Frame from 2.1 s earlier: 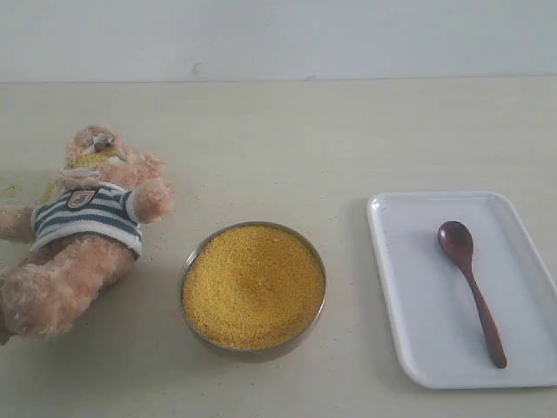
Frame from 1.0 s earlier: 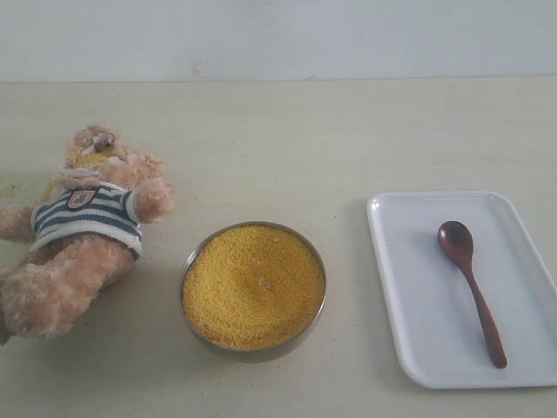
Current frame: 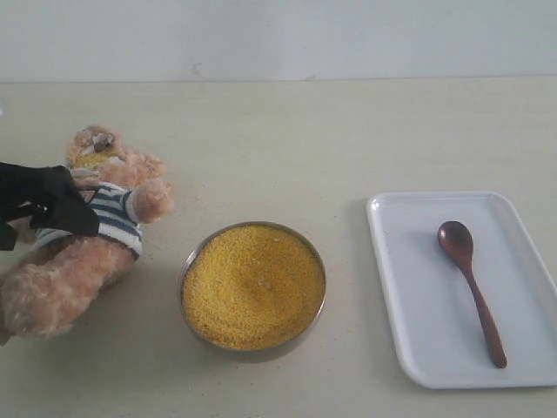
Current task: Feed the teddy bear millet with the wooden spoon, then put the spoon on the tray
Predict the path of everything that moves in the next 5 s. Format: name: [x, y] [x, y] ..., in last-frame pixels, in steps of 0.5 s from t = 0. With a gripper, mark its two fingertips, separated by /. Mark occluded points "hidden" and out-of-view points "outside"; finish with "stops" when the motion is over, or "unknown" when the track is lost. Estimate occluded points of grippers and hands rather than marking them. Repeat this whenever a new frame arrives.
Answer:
teddy bear in striped shirt: [78, 231] [78, 233] [77, 235] [75, 227] [68, 216] [68, 232] [70, 239] stops
dark wooden spoon: [473, 286] [473, 286] [473, 286] [473, 286] [473, 286] [473, 286] [473, 286] [473, 286] [473, 286] [438, 271] [357, 231]
robot's left gripper: [15, 242]/[98, 231] [33, 266]/[114, 260] [70, 281]/[107, 275] [58, 270]/[93, 272] [9, 246]/[40, 272] outside/[6, 316] outside/[19, 311] stops
robot's right gripper: outside outside outside outside outside outside outside [477, 287]/[519, 279] [459, 315]/[499, 309] [473, 299]/[482, 297] [400, 239]/[402, 227]

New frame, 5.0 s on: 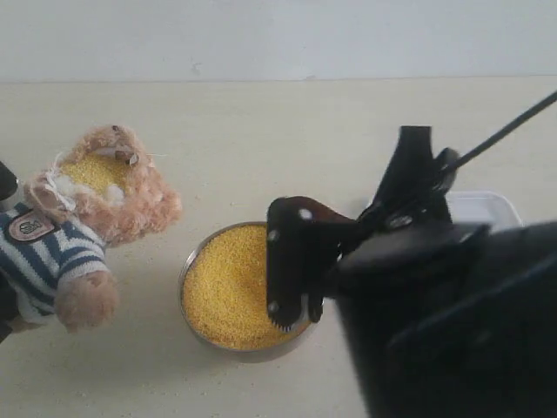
dark wooden spoon: [357, 231] [327, 241] hidden hidden hidden [305, 314] [306, 324] [301, 321] [268, 276] [194, 206] [137, 185]
robot's left gripper: outside/[20, 310] outside/[23, 305] outside/[24, 304] outside/[24, 304] outside/[24, 303] stops
robot's right gripper: [400, 239]/[402, 227] [345, 236]/[339, 227] [335, 254]/[328, 245] [317, 278]/[314, 267] [349, 314]/[348, 302] [326, 323]/[326, 311] [329, 345]/[333, 335] [326, 348]/[331, 339] [280, 294]/[286, 286] [209, 187]/[217, 180] [147, 221]/[156, 216]

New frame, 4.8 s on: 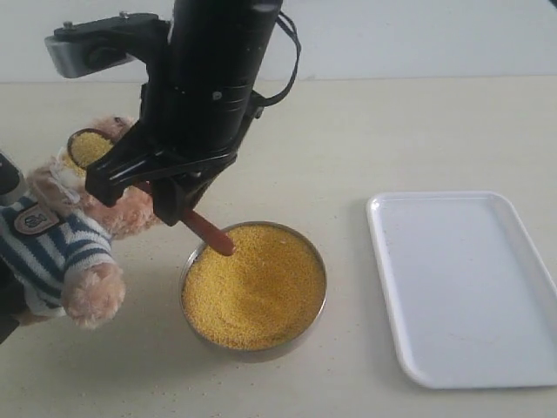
teddy bear in striped shirt: [73, 230] [73, 230] [73, 229] [73, 225] [74, 221] [74, 221] [74, 216] [68, 204] [57, 192] stops
dark wooden spoon: [145, 187] [126, 181] [105, 171] [88, 165] [86, 166] [87, 164] [155, 131] [334, 121] [502, 201] [492, 268] [479, 285]
robot's left gripper: outside/[28, 303] [0, 271]/[29, 303] [1, 270]/[29, 302] [3, 265]/[31, 297] [4, 262]/[33, 293] [4, 261]/[34, 292] [5, 260]/[34, 291] [5, 257]/[40, 281] outside/[38, 264] stops
robot's right gripper: [167, 216]/[175, 210] [133, 220]/[143, 215] [109, 198]/[120, 196] [102, 202]/[113, 203] [92, 187]/[102, 191] [75, 173]/[85, 178] [91, 162]/[101, 167] [351, 139]/[359, 139] [508, 236]/[518, 235] [494, 297]/[503, 295] [479, 310]/[507, 306]

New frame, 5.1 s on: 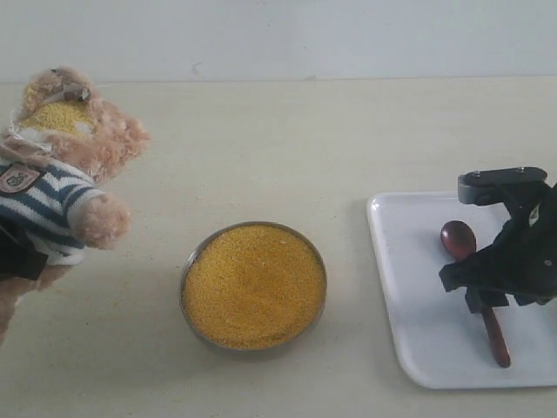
teddy bear in striped shirt: [55, 191] [72, 201] [86, 216] [91, 218] [88, 217] [81, 216] stops
robot's left gripper: outside/[39, 264] [38, 233]/[79, 240] [75, 245]/[113, 247] [61, 244]/[135, 247] [46, 192]/[125, 195] [34, 114]/[41, 115] outside outside outside outside outside
robot's right gripper: [471, 309]/[515, 302] [473, 198]/[531, 198] [464, 204]/[520, 207] [463, 204]/[519, 206] [463, 204]/[519, 206] [494, 206]/[495, 206] outside outside stops

